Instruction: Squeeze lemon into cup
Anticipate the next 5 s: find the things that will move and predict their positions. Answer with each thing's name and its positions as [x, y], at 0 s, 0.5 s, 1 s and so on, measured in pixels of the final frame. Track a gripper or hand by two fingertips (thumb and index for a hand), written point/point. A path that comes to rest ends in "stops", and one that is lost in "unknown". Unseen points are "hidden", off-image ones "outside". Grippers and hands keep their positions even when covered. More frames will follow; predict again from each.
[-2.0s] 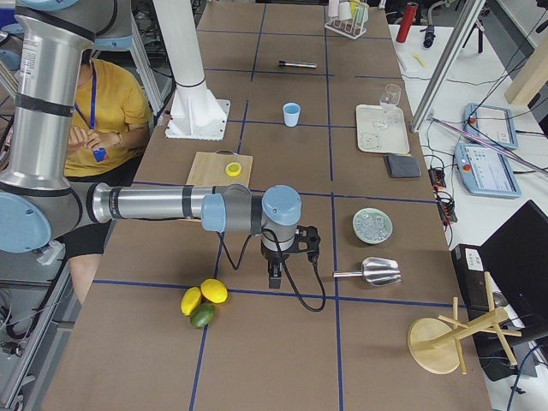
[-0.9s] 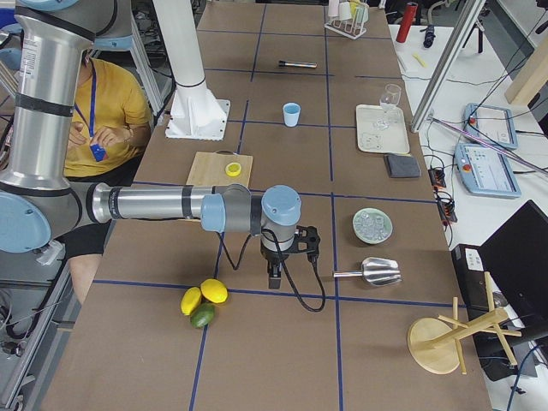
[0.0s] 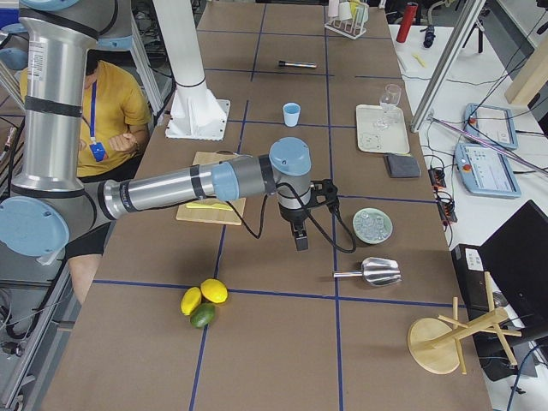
hand on the left: [84, 141]/[86, 146] [102, 138]/[106, 145] [109, 139]/[115, 147] [109, 143]/[114, 150] [109, 147]/[114, 153] [106, 149]/[111, 155] [102, 147]/[105, 153] [100, 145]/[103, 151] [98, 143]/[102, 149] [112, 137]/[117, 143] [117, 134]/[123, 140]
hand on the right: [115, 137]/[110, 142] [115, 131]/[108, 137] [114, 134]/[106, 141] [112, 142]/[104, 150] [109, 151]/[103, 159] [107, 154]/[101, 163] [105, 151]/[99, 159] [104, 149]/[98, 157] [104, 147]/[98, 154] [116, 132]/[107, 142] [120, 126]/[110, 137]
robot's right gripper: [294, 220]/[301, 247] [298, 196]/[305, 220] [286, 168]/[290, 188] [264, 159]/[266, 177] [249, 156]/[250, 173] [238, 159]/[238, 175] [233, 163]/[233, 179] [233, 163]/[233, 177] [233, 163]/[234, 175] [234, 163]/[235, 174] [236, 155]/[236, 160]

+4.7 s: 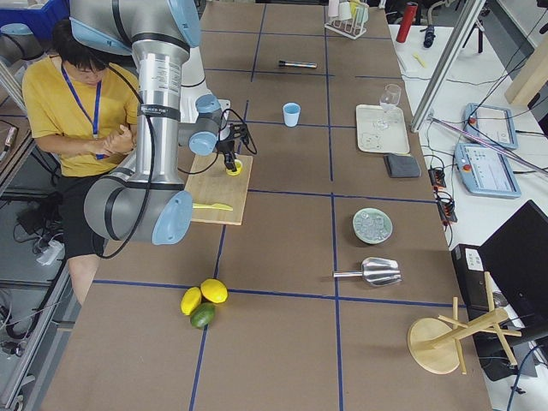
yellow lemon slice: [235, 165] [236, 151] [249, 135] [268, 117] [288, 100] [298, 90] [298, 89] hidden hidden hidden hidden
hand on the left: [117, 134]/[123, 140] [116, 134]/[122, 140] [115, 137]/[121, 144] [114, 144]/[120, 150] [113, 151]/[119, 157] [113, 155]/[118, 162] [104, 139]/[109, 145] [71, 86]/[76, 87] [40, 35]/[45, 31] [57, 50]/[63, 45] outside
hand on the right: [120, 127]/[110, 137] [119, 126]/[110, 136] [117, 135]/[109, 146] [113, 153]/[107, 164] [108, 170]/[106, 182] [105, 179]/[104, 191] [103, 178]/[101, 190] [102, 177]/[99, 188] [100, 176]/[97, 187] [103, 179]/[100, 189] [107, 178]/[104, 188]
robot's right gripper: [234, 161]/[235, 171] [236, 150]/[236, 153] [243, 123]/[243, 126] [266, 97]/[266, 100] [293, 86]/[293, 89] [298, 88]/[298, 91] [296, 83]/[295, 94] [294, 82]/[292, 96] [301, 96]/[304, 110] [321, 133]/[330, 149] [309, 197]/[317, 218]

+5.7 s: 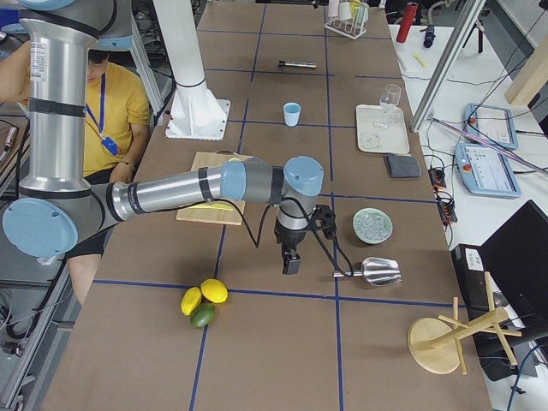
steel muddler with black tip: [297, 64] [297, 64] [297, 64] [297, 64] [297, 64] [297, 64] [298, 64] [300, 63] [305, 61] stops
hand on the right: [111, 177]/[110, 187] [111, 177]/[109, 186] [111, 176]/[109, 186] [109, 175]/[106, 185] [106, 175]/[102, 184] stops
robot's left gripper: [324, 3]/[316, 9] [319, 24]/[314, 32] [314, 46]/[312, 52] [312, 58]/[311, 64] [312, 60]/[310, 66] [310, 63]/[309, 68] [310, 64]/[309, 69] [310, 65]/[309, 68] [313, 64]/[312, 66] [323, 59]/[320, 61] [329, 50]/[325, 52]
robot's right gripper: [280, 244]/[286, 272] [274, 251]/[280, 279] [273, 252]/[278, 281] [273, 254]/[278, 283] stops

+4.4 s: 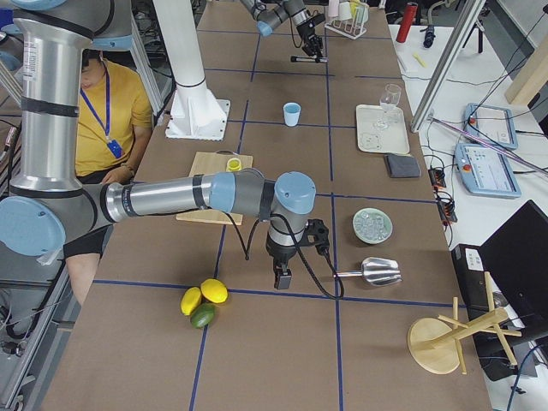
steel muddler with black tip: [309, 59] [308, 61] [307, 64] [305, 71] [303, 83] [301, 93] [301, 89] [302, 86] [305, 85] [310, 85] [308, 74]
robot's left gripper: [322, 60]/[319, 62] [328, 52]/[324, 54] [324, 52]/[318, 53] [313, 59]/[307, 60] [309, 76]/[304, 77] [310, 86]/[305, 87] [309, 95]/[304, 97] [310, 84]/[304, 86] [316, 71]/[311, 73] [323, 80]/[318, 84] [323, 81]/[319, 85]

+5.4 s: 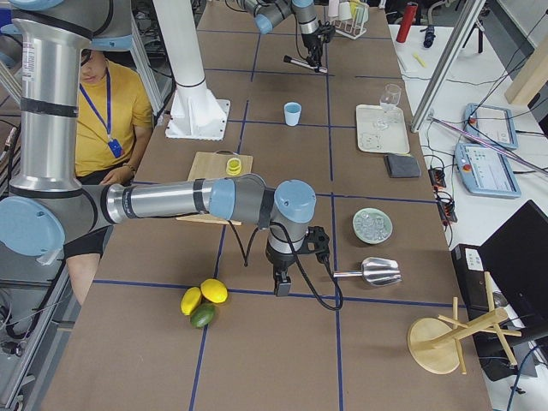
robot's left gripper: [320, 68]/[318, 72] [314, 59]/[314, 62] [311, 60]/[311, 63] [312, 62]/[312, 65] [314, 58]/[311, 65] [323, 33]/[318, 43] outside/[319, 5] outside stops

